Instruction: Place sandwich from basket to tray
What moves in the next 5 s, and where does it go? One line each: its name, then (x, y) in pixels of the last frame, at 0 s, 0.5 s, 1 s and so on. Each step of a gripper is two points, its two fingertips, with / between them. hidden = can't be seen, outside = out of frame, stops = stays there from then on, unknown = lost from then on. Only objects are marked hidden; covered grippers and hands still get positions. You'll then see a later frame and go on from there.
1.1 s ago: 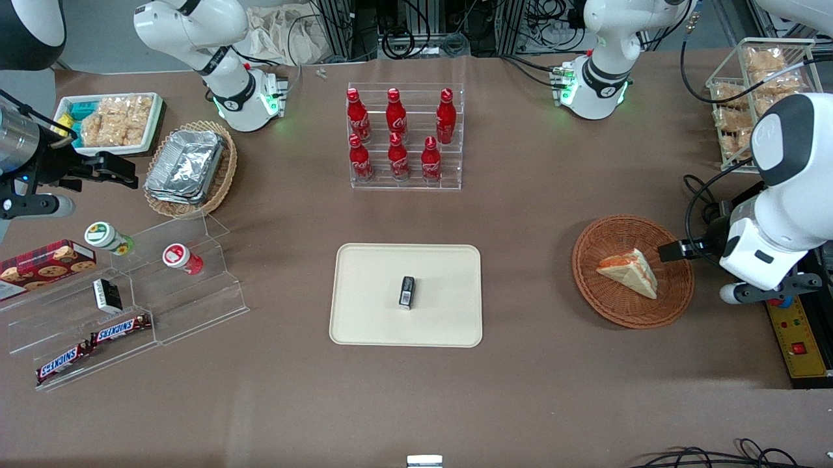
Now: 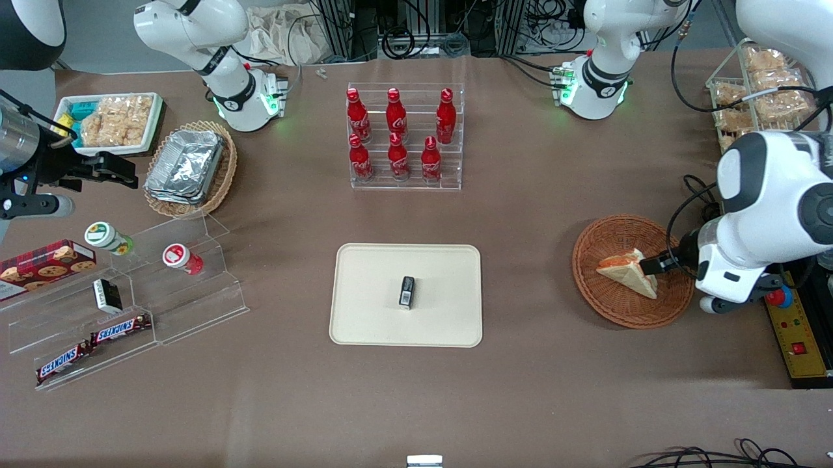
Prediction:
triangular sandwich: (631, 273) (631, 273) (631, 273) (631, 273) (631, 273) (631, 266) (619, 263) (607, 260) (563, 260) (478, 264) (469, 276)
gripper: (647, 272)/(685, 255) (644, 276)/(675, 256) (637, 278)/(664, 256) (632, 277)/(657, 255) (632, 276)/(656, 254) (631, 275)/(648, 256) (629, 272)/(633, 267) (630, 267)/(635, 262) (554, 250)/(561, 247) (468, 242)/(475, 241) (455, 276)/(461, 276)

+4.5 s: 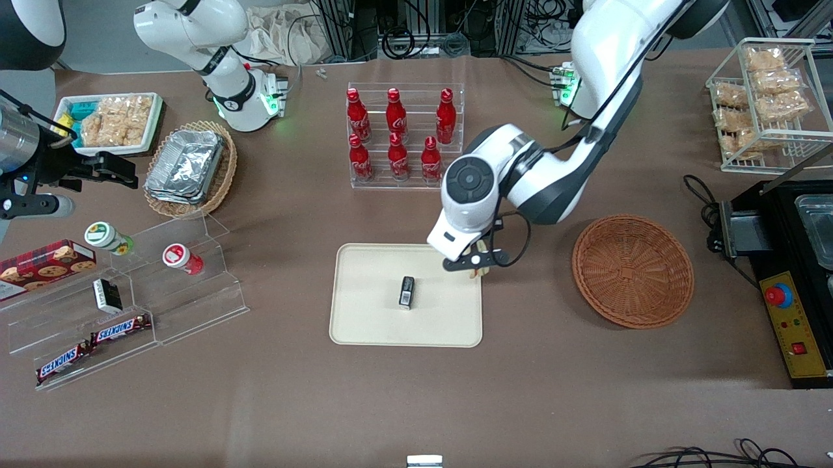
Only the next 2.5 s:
triangular sandwich: (476, 264) (468, 276) (460, 288) (456, 295) stops
gripper: (468, 242)/(474, 241) (455, 276)/(461, 277) (453, 291)/(470, 293) (463, 291)/(502, 294) (529, 291)/(574, 286) (589, 259)/(636, 251)

